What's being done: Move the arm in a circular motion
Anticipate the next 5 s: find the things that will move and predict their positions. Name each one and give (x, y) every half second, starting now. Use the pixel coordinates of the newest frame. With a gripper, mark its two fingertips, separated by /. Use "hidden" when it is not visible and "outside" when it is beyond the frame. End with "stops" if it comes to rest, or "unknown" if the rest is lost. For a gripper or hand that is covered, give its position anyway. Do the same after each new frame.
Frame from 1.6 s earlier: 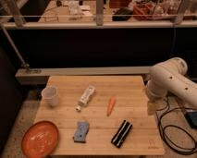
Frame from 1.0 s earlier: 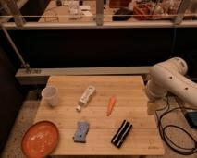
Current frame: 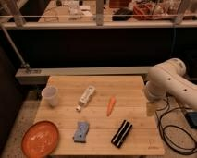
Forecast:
robot's right gripper: (151, 115)/(145, 93) (145, 119)/(139, 96) (134, 120)/(127, 97) (126, 121)/(118, 98) (116, 122)/(107, 99) (110, 120)/(101, 98) (108, 117)/(99, 96) (107, 114)/(98, 93) (107, 112)/(98, 92) (106, 109)/(98, 90) (109, 108)/(101, 89)

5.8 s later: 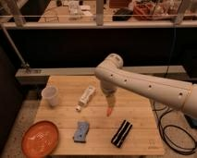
robot's right gripper: (112, 106)/(105, 87) (117, 105)/(109, 86) (123, 105)/(115, 86) (126, 107)/(117, 88) (124, 108)/(114, 89) (121, 109)/(109, 90) (121, 108)/(110, 89) (129, 102)/(121, 85) (131, 109)/(126, 91) (139, 125)/(132, 102) (129, 132)/(117, 108)

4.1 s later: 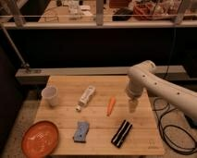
robot's right gripper: (132, 111)/(126, 92) (140, 128)/(131, 104) (125, 131)/(111, 108) (102, 122)/(85, 104) (96, 103)/(81, 88) (109, 88)/(98, 74) (125, 88)/(117, 73) (142, 101)/(135, 84) (142, 116)/(132, 97) (124, 124)/(111, 104) (102, 122)/(85, 105)

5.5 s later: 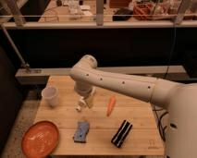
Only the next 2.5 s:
robot's right gripper: (91, 107)/(76, 92) (100, 95)/(89, 80) (119, 92)/(110, 76) (137, 98)/(130, 81) (146, 113)/(136, 93) (131, 123)/(118, 101)

